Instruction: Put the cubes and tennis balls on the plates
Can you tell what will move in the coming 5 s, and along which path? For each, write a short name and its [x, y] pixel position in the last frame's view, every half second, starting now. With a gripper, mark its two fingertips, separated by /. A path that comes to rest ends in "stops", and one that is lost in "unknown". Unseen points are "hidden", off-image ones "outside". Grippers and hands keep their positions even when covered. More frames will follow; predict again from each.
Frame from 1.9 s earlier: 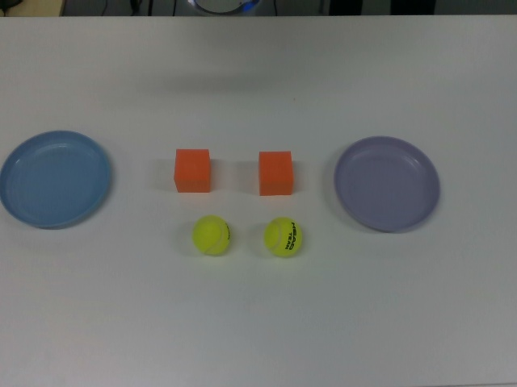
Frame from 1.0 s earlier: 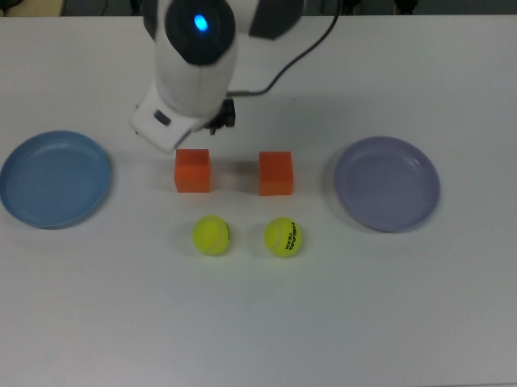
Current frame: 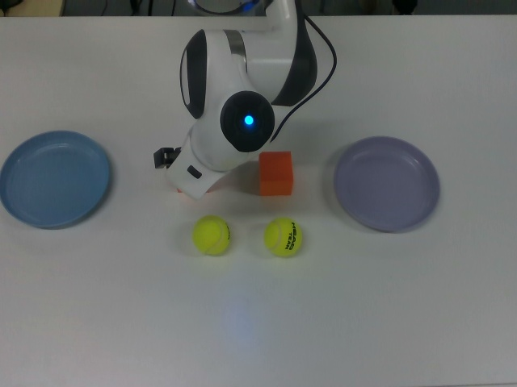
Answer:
orange cube: [192, 171] [177, 173] [80, 155] [66, 179] [61, 189] stops
orange cube: [275, 173] [275, 173] [275, 173] [275, 173] [275, 173] [275, 173] [275, 173] [274, 175] [247, 177] [135, 161] [88, 142]
gripper: [162, 162]/[206, 160] [165, 168]/[196, 167] [54, 136]/[88, 145] [27, 164]/[75, 177] [70, 163]/[124, 174] [216, 145]/[266, 143] [251, 158]/[296, 154] [241, 174]/[282, 170] [234, 180]/[264, 182] [86, 148]/[119, 158] [67, 122]/[100, 133]

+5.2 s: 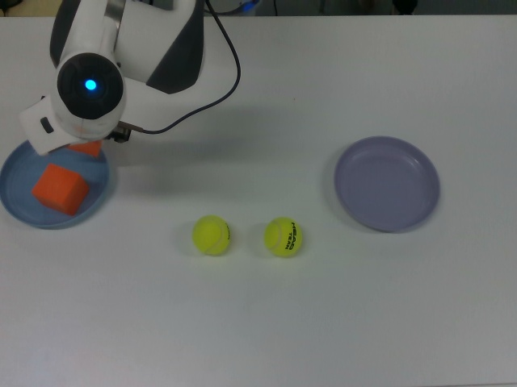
orange cube: [85, 135] [43, 148] [46, 152] stops
yellow tennis ball: [211, 235] [211, 235] [211, 235] [211, 235] [212, 226] [214, 211] hidden hidden [211, 145] [212, 138] [212, 136]
gripper: [61, 118]/[97, 131] [44, 112]/[93, 130] [111, 164]/[163, 173] [172, 218]/[222, 217] [187, 245]/[232, 241] [200, 247]/[222, 244] [177, 218]/[220, 216] [170, 161]/[216, 160] [192, 133]/[234, 128] [173, 120]/[213, 115] [175, 119]/[214, 112]

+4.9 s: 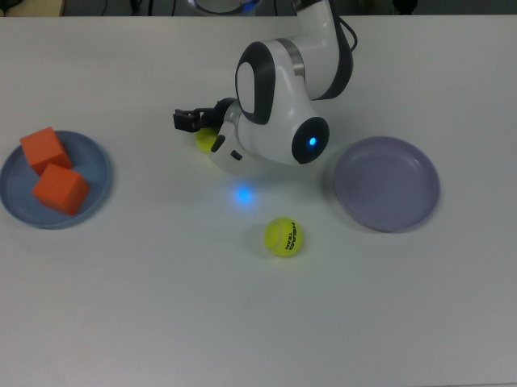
yellow tennis ball: [212, 135] [210, 138] [218, 148] [318, 158] [370, 152] [372, 160] hidden [367, 154] stops
yellow tennis ball: [283, 237] [283, 237] [283, 237] [283, 237] [283, 237] [283, 237] [283, 237] [283, 237] [276, 236] [284, 234] [321, 224]
gripper: [173, 114]/[212, 107] [181, 137]/[214, 129] [189, 147]/[213, 142] [298, 176]/[322, 167] [341, 160]/[367, 150] [343, 161]/[377, 149] [294, 207]/[339, 202] [265, 239]/[309, 235] [236, 236]/[278, 232] [242, 237]/[271, 235] [290, 231]/[322, 228]

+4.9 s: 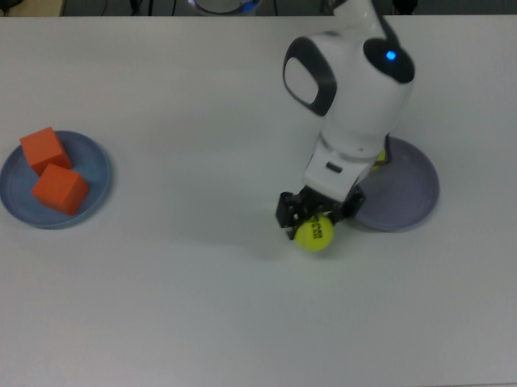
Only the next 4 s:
yellow tennis ball: [313, 231] [369, 177] [359, 184] [355, 185] stops
gripper: [278, 236]/[309, 233] [335, 183]/[364, 177] [326, 187]/[362, 179] [302, 164]/[351, 159] [170, 110]/[230, 112] [144, 87]/[207, 92] [116, 71]/[179, 80] stops

